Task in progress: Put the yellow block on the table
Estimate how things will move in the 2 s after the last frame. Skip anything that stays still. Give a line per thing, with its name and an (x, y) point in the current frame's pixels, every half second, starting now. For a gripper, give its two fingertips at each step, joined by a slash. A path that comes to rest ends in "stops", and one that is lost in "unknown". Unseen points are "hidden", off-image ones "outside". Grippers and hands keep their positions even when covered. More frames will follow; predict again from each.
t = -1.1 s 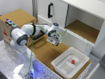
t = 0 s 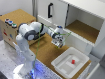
gripper: (59, 45)/(58, 44) (62, 44)/(57, 41) (58, 39)/(54, 36) (57, 38)/(52, 35) (57, 39)/(53, 35)

